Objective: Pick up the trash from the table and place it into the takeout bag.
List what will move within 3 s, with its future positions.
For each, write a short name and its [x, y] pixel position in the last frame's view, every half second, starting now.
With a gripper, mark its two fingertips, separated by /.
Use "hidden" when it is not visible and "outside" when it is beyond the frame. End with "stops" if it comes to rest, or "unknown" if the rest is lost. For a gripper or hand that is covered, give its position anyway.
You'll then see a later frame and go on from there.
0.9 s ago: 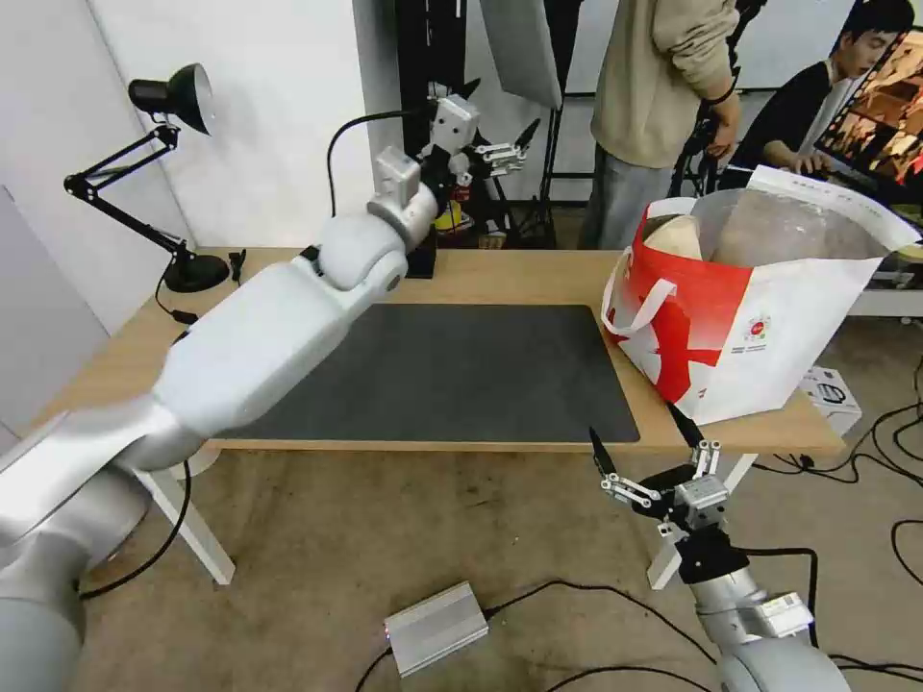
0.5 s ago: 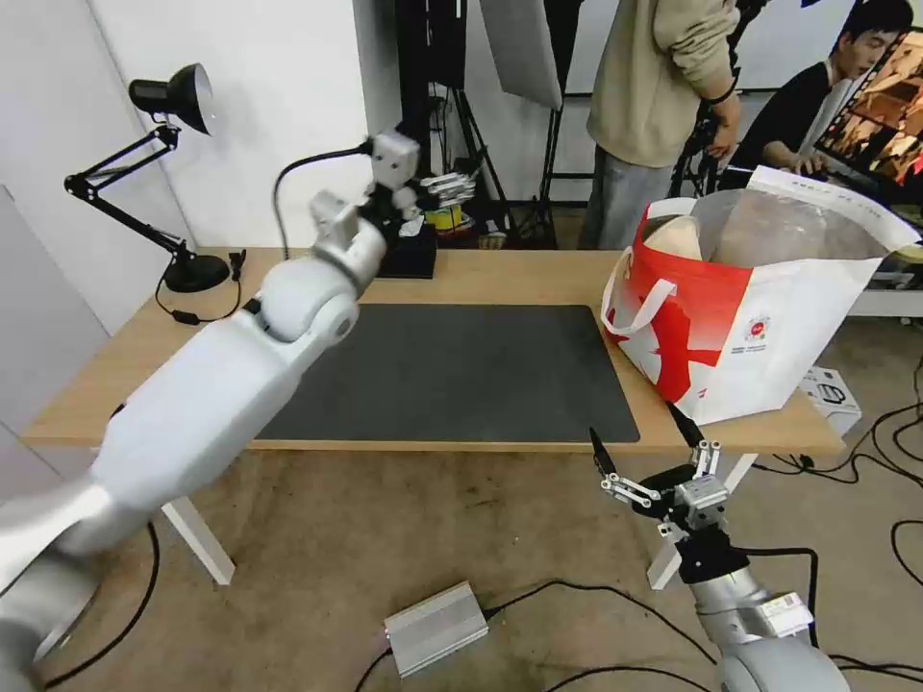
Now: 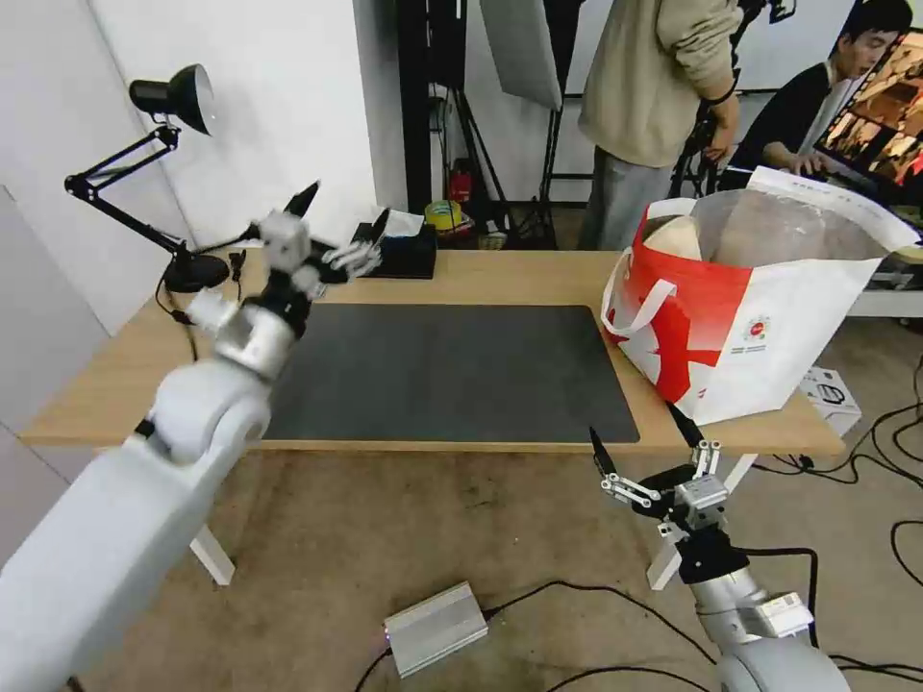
robot's left gripper: [312, 190]/[385, 215] [253, 265]/[334, 286] [219, 332]/[307, 344] [221, 375]/[309, 385] [258, 401]/[346, 418] [262, 406]/[349, 423] [263, 416]/[348, 431]

